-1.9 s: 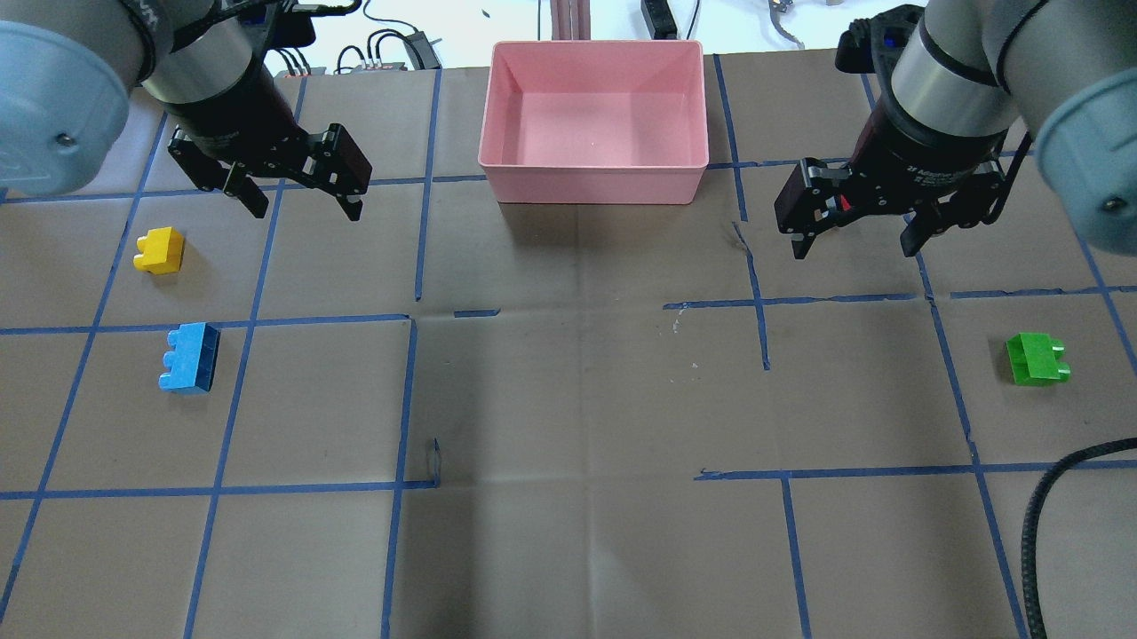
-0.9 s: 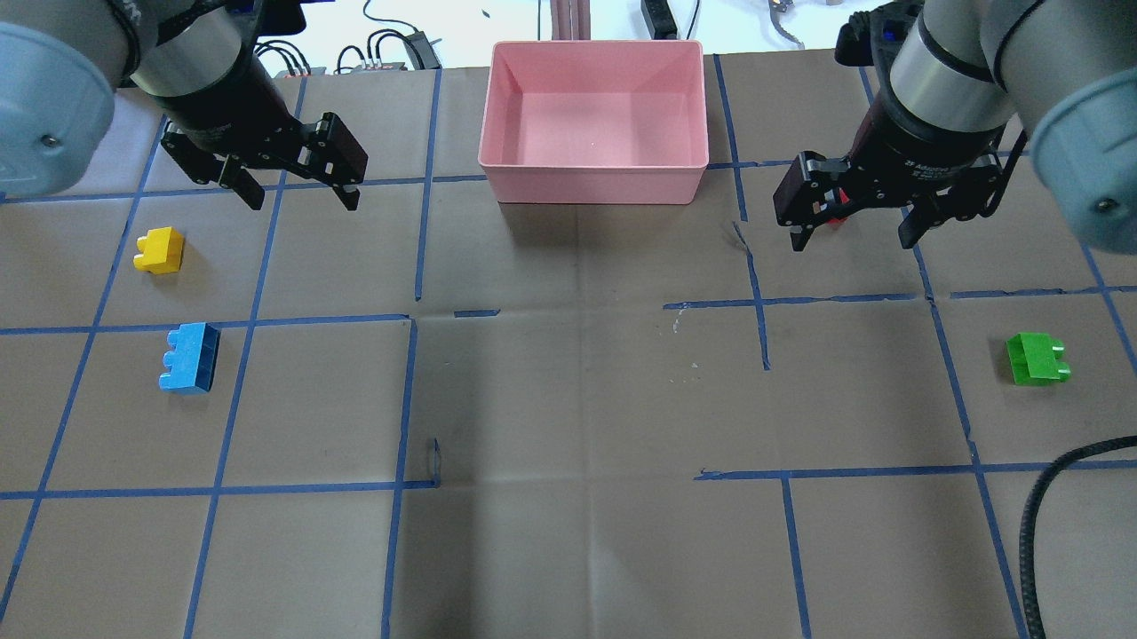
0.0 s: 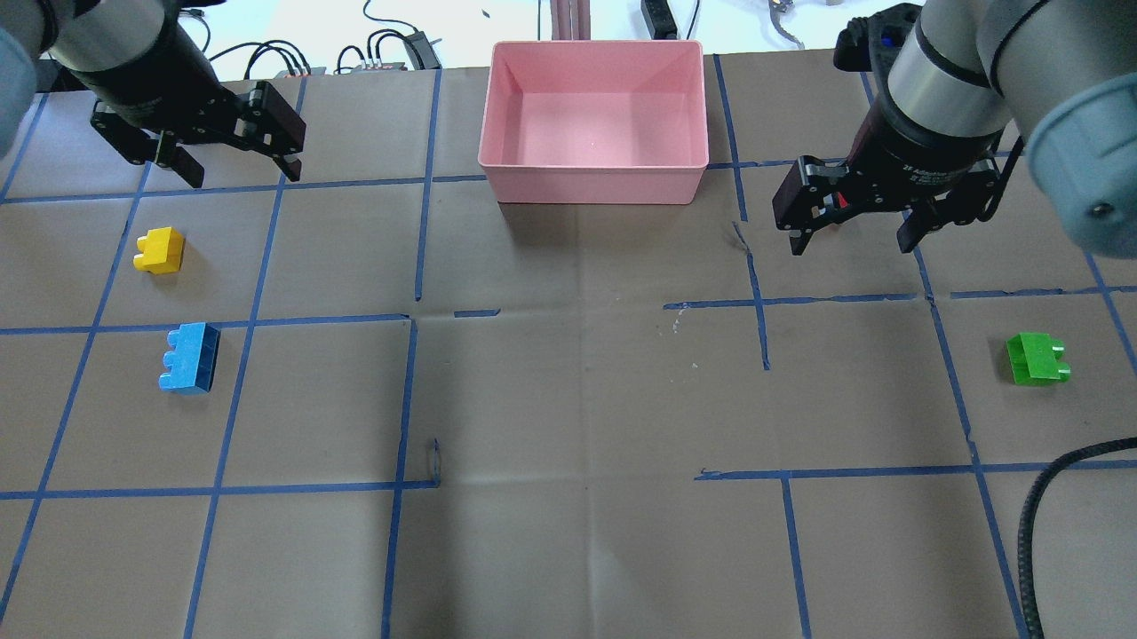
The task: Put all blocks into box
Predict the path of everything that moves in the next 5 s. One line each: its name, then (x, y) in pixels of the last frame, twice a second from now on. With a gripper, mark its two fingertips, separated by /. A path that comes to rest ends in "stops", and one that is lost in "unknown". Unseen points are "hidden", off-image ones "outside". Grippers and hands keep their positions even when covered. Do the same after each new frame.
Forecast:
robot's left gripper: (208, 183)/(296, 176) (94, 202)/(180, 181) (14, 259)/(98, 234) (45, 320)/(120, 305) (88, 352)/(159, 342) (97, 380)/(165, 367) (126, 378)/(191, 365) (138, 367)/(201, 356) (146, 368)/(207, 358) (157, 377)/(215, 366) (164, 378)/(212, 369)
robot's right gripper: (798, 246)/(896, 245) (801, 249)/(899, 248) (858, 237)/(957, 245) (937, 233)/(1037, 253) (986, 272)/(1077, 285) (1022, 291)/(1100, 293) (1030, 298)/(1102, 299) (1018, 322)/(1086, 324) (1021, 345)/(1089, 351) (1015, 359)/(1082, 365) (1016, 356)/(1083, 362)

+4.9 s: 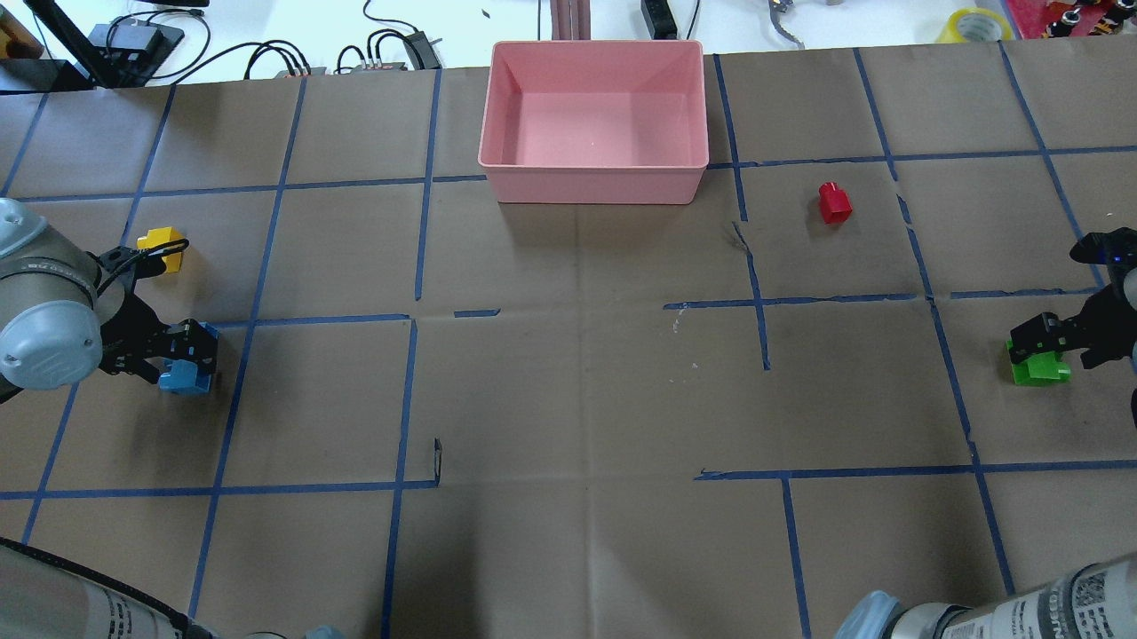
blue block: (190, 357) (187, 358) (148, 313) (141, 204) (256, 108) (354, 99) (444, 109) (534, 119) (563, 122) stops
green block: (1038, 359) (1038, 359) (1041, 359) (1046, 355) (1074, 326) (1059, 278) (1034, 227) (1008, 176) (985, 141) (927, 113) (778, 82)
robot's left gripper: (162, 378)/(213, 368) (165, 375)/(205, 368) (131, 335)/(174, 328) (114, 234)/(158, 228) (232, 120)/(276, 111) (401, 66)/(442, 56) (508, 81)/(546, 72) (528, 105)/(569, 96) (491, 79)/(552, 65) (322, 58)/(389, 42) (164, 93)/(230, 79)
robot's right gripper: (1016, 357)/(1083, 362) (1017, 358)/(1077, 363) (1019, 360)/(1071, 365) (1023, 358)/(1068, 361) (1046, 332)/(1093, 336) (1080, 269)/(1130, 270) (1066, 200)/(1119, 200) (995, 168)/(1044, 173) (957, 135)/(1005, 143) (855, 95)/(903, 109) (711, 65)/(755, 86)

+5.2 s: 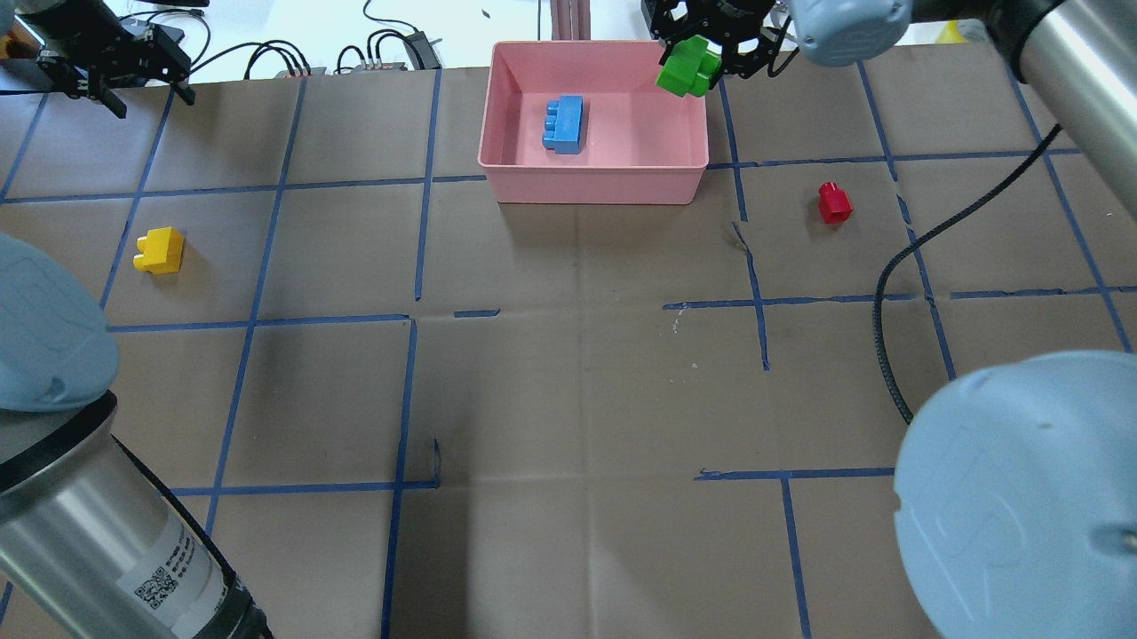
green block: (688, 67) (654, 89) (620, 111) (603, 130) (598, 148) stops
yellow block: (158, 250) (158, 250) (158, 250) (158, 251) (158, 252) (157, 251) (128, 233) (115, 166) (198, 117) (343, 85) (488, 91)
robot's left gripper: (126, 115)/(189, 103) (101, 189)/(156, 174) (119, 234)/(173, 220) (129, 255)/(182, 243) (139, 264)/(187, 254) (143, 262)/(180, 255) (115, 250)/(153, 245) (83, 181)/(127, 178) (221, 114)/(262, 108) (407, 84)/(446, 74) (520, 95)/(558, 82)
robot's right gripper: (665, 64)/(706, 85) (610, 112)/(647, 130) (590, 118)/(625, 136) (579, 105)/(631, 131) (584, 77)/(642, 103) (690, 60)/(761, 69) (829, 75)/(904, 71) (866, 133)/(936, 131) (848, 172)/(912, 170) (816, 194)/(874, 194) (811, 207)/(867, 206)

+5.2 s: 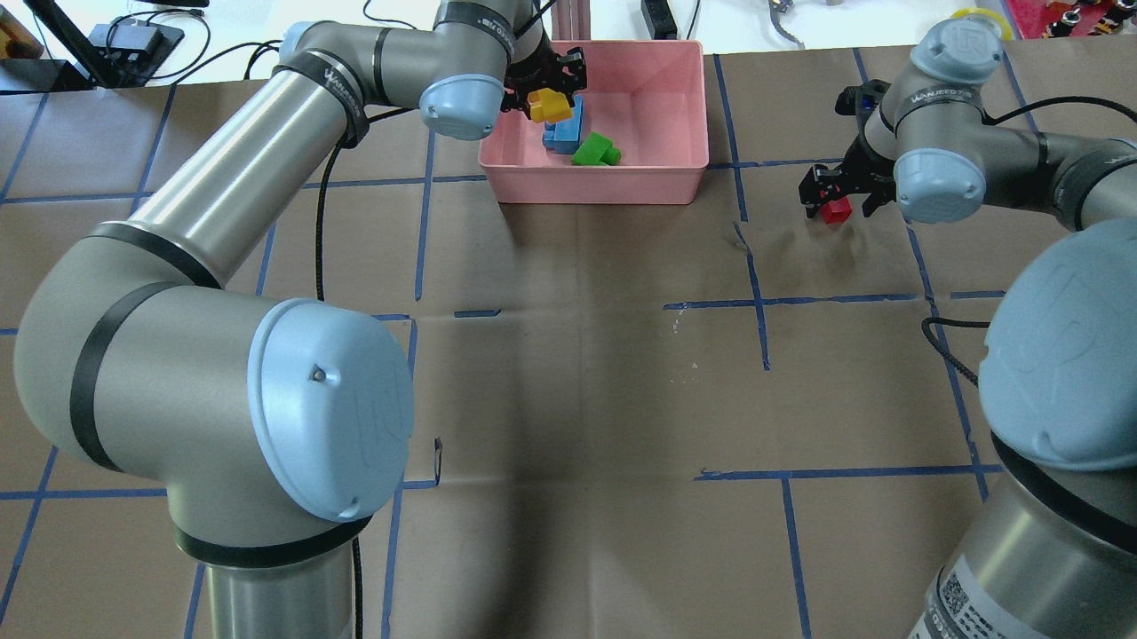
yellow block: (549, 105) (548, 125) (524, 135) stops
red block: (833, 202) (835, 204) (839, 194) (835, 161) (750, 133) (666, 104) (590, 81) (617, 114) (628, 124) stops
robot's left gripper: (529, 111)/(566, 99) (528, 105)/(569, 94) (479, 67)/(539, 52) (317, 36)/(388, 29) (269, 125)/(346, 121) (272, 189)/(354, 186) (264, 193)/(349, 193) stops
robot's right gripper: (811, 212)/(864, 212) (820, 213)/(853, 213) (830, 205)/(852, 205) (845, 161)/(870, 161) (784, 117)/(810, 122) (618, 85)/(640, 98) (575, 81)/(596, 95) (567, 66)/(618, 97) (615, 57)/(680, 80) (687, 78)/(772, 92) (753, 211)/(848, 218)

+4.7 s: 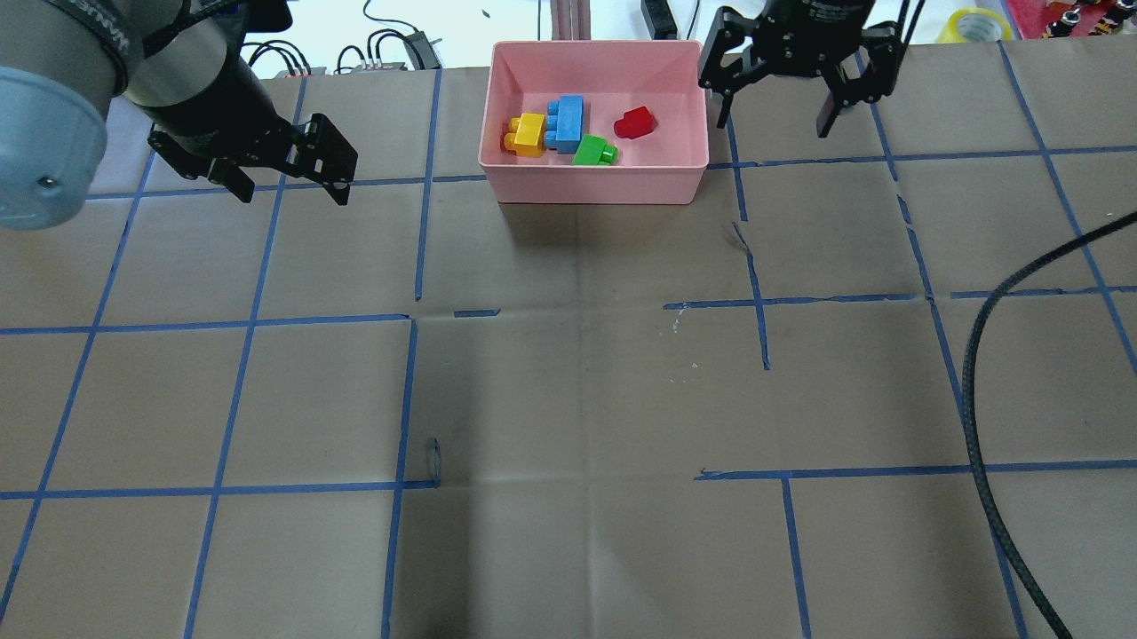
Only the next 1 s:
robot's right gripper: (722, 127)/(814, 136) (757, 245)/(850, 251) (753, 257)/(845, 260)

